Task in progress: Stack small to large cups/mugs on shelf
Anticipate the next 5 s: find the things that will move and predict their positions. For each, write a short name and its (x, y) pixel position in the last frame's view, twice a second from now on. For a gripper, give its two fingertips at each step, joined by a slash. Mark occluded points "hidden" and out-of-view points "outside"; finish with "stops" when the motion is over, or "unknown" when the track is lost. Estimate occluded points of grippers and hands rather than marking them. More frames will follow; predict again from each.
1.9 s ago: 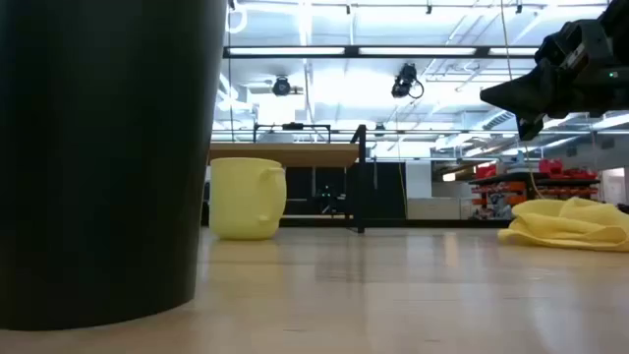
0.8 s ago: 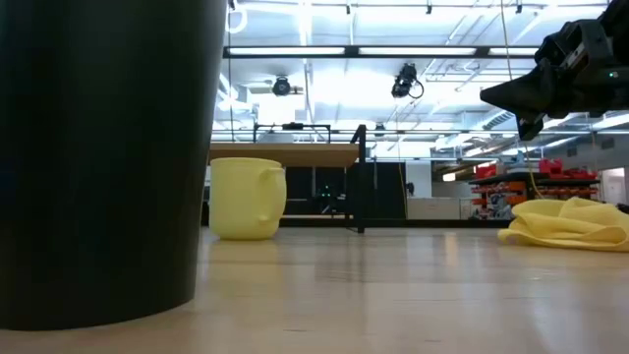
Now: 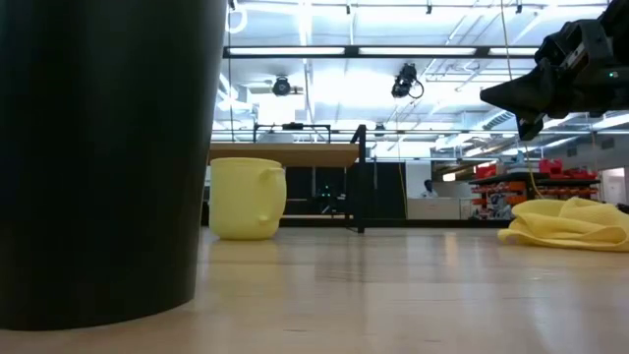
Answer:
robot's left gripper: (143, 76)/(140, 74) (143, 77)/(141, 74) (158, 53)/(156, 48) (164, 57)/(163, 52) (166, 19)/(165, 15) (192, 58)/(193, 55) (209, 128)/(215, 123) (220, 136)/(228, 130) (218, 165)/(228, 160) (223, 187)/(237, 181) (228, 186)/(235, 183)
robot's right gripper: (480, 96)/(480, 97) (480, 96)/(480, 97) (480, 96)/(480, 97) (483, 48)/(483, 49) outside (476, 16)/(474, 23) (468, 31)/(466, 44) (492, 48)/(491, 60) (493, 67)/(493, 80) (492, 70)/(492, 82) (490, 71)/(490, 83)

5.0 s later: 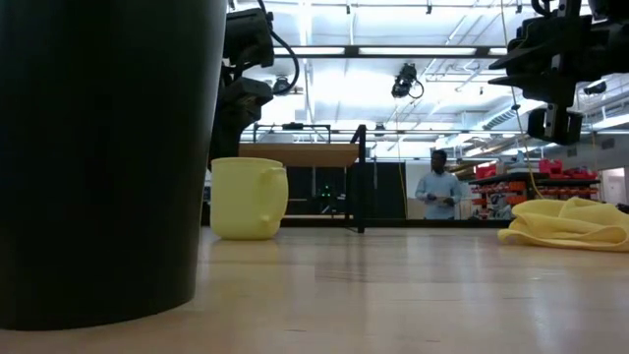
small pale yellow mug: (250, 198) (255, 173) (252, 104) (223, 92) (196, 96) hidden (203, 122) (199, 123) stops
robot's left gripper: (228, 186)/(235, 183) (240, 167)/(241, 166) (238, 100)/(238, 100) (220, 75)/(220, 75) (192, 90)/(192, 90) (187, 101)/(187, 101) (205, 121)/(205, 121) (197, 122)/(197, 122) (195, 123)/(195, 123) (193, 124)/(193, 123) (197, 111)/(199, 110)
robot's right gripper: (490, 71)/(490, 83) (490, 73)/(490, 85) (490, 77)/(490, 89) (490, 77)/(490, 89) (485, 79)/(486, 91) (473, 86)/(474, 97) (468, 84)/(469, 94) stops

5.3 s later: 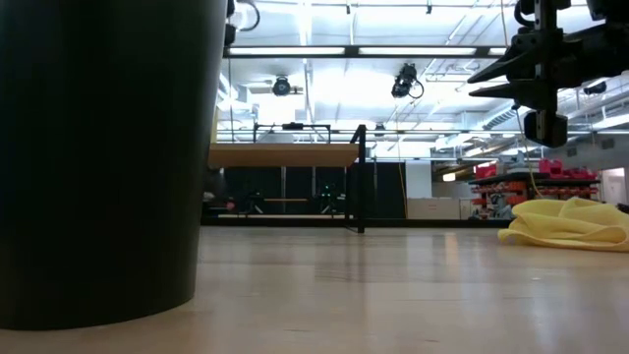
white and yellow striped mug: hidden hidden hidden hidden hidden hidden hidden hidden (447, 180) (405, 180) (335, 181)
robot's left gripper: (207, 87)/(212, 85) (226, 45)/(230, 40) outside outside outside outside outside outside outside stops
robot's right gripper: (468, 85)/(469, 95) (469, 84)/(470, 95) outside outside outside outside outside outside (588, 192)/(588, 192) (454, 186)/(454, 186) (398, 172)/(398, 172)

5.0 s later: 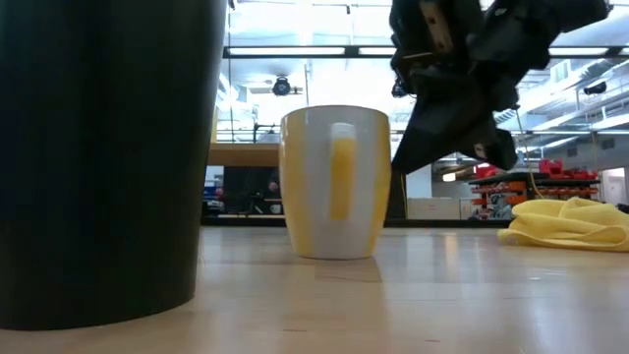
white and yellow striped mug: (335, 181) (330, 182) (330, 182) (327, 182) (310, 183) (297, 184) (284, 185) (284, 185) (281, 185) stops
robot's left gripper: outside outside (226, 55)/(229, 51) (229, 94)/(231, 91) (232, 91)/(234, 87) (238, 95)/(241, 92) (242, 97)/(244, 94) (243, 97)/(245, 95) (243, 97)/(245, 95) (239, 97)/(243, 94) (237, 97)/(241, 93)
robot's right gripper: (398, 172)/(398, 172) (429, 181)/(429, 181) (444, 182)/(444, 182) (407, 177)/(407, 177) (361, 175)/(361, 175) (338, 173)/(338, 173) (354, 169)/(354, 169) (337, 157)/(337, 157) (324, 161)/(324, 161) (333, 157)/(333, 157) (325, 152)/(325, 152)

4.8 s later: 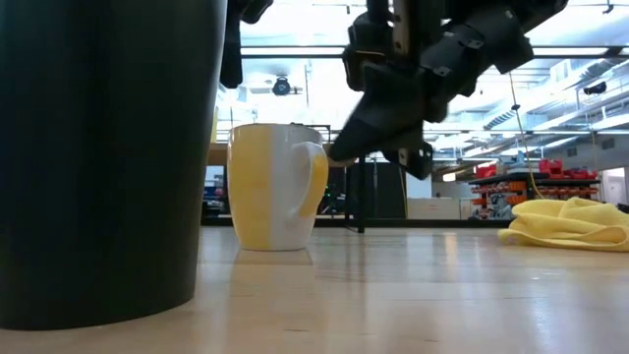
white and yellow striped mug: (276, 186) (276, 186) (274, 187) (270, 188) (270, 188) (270, 188) (271, 188) (275, 181) (278, 165) (268, 90) (257, 72)
robot's left gripper: (238, 96)/(241, 93) (239, 99)/(244, 94) (239, 99)/(245, 94) (241, 101)/(248, 95) (244, 114)/(252, 107) (242, 129)/(251, 123) (238, 168)/(248, 164) (249, 172)/(257, 169) (263, 156)/(264, 155) (259, 83)/(259, 82) (253, 64)/(253, 64)
robot's right gripper: (332, 156)/(332, 156) (320, 142)/(320, 142) (306, 140)/(306, 140) (322, 127)/(322, 127) (390, 51)/(390, 52) (414, 67)/(415, 77) (417, 72)/(419, 81) stops

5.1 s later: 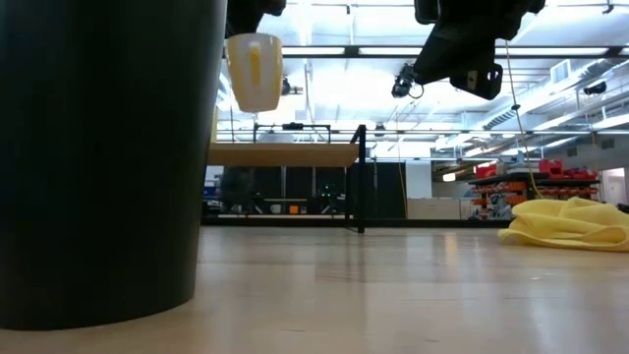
white and yellow striped mug: (255, 72) (244, 101) (243, 114) (247, 113) stops
robot's left gripper: (251, 67)/(251, 67) (241, 93)/(241, 93) (249, 107)/(249, 107) (252, 104)/(252, 104) (252, 104)/(252, 104) (248, 108)/(248, 108) (252, 108)/(253, 107) (250, 109)/(251, 108) (237, 83)/(239, 83) (221, 28)/(226, 23) outside
robot's right gripper: (418, 74)/(420, 82) (415, 75)/(417, 84) (408, 79)/(411, 87) (404, 82)/(406, 90) (404, 82)/(406, 90) (404, 82)/(406, 90) (403, 82)/(406, 90) (403, 82)/(406, 90) (404, 82)/(406, 90) (415, 83)/(417, 91) (497, 80)/(497, 90)

